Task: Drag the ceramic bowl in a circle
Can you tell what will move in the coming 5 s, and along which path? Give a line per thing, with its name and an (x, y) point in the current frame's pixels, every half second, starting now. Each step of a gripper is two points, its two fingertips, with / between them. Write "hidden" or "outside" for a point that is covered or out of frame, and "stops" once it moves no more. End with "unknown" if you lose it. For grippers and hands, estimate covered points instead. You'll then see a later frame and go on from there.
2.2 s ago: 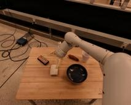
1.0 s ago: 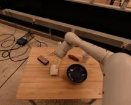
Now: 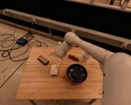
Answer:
black ceramic bowl: (77, 74) (77, 74) (77, 74) (77, 74) (77, 74) (77, 74) (77, 74) (77, 74) (75, 73) (73, 73) (68, 72)
robot's right gripper: (55, 69)/(48, 58) (55, 69)/(48, 58) (55, 69)/(47, 58) (60, 68)/(52, 57) (65, 71)/(56, 61) (68, 71)/(59, 63) (69, 71)/(61, 62) (68, 72)/(61, 64) (65, 70)/(64, 68) (65, 68)/(64, 68) (62, 65)/(61, 64)

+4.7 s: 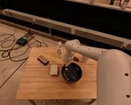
black ceramic bowl: (72, 73) (66, 72) (62, 75) (61, 84) (65, 90) (71, 91) (76, 88) (81, 85) (80, 76) (72, 70) (62, 74)
robot's right gripper: (65, 67)/(64, 66) (58, 64)/(58, 64) (52, 69)/(52, 68) (51, 76)/(50, 75) (58, 81)/(57, 80) (67, 82)/(66, 80) (73, 80)/(72, 79) (76, 75)/(76, 74) (75, 67)/(74, 66) (66, 62)/(65, 62) (56, 66)/(55, 66)

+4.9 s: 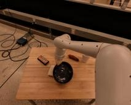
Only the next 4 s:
black ceramic bowl: (63, 73) (60, 79) (67, 83) (73, 84) (77, 79) (75, 74) (71, 72) (69, 74) (70, 74)
robot's right gripper: (57, 65)/(56, 65) (53, 72)/(53, 71) (59, 76)/(58, 76) (67, 76)/(67, 75) (72, 70)/(72, 69) (70, 66)/(69, 65) (65, 65)/(64, 64) (65, 69)/(61, 64) (68, 71)/(61, 62)

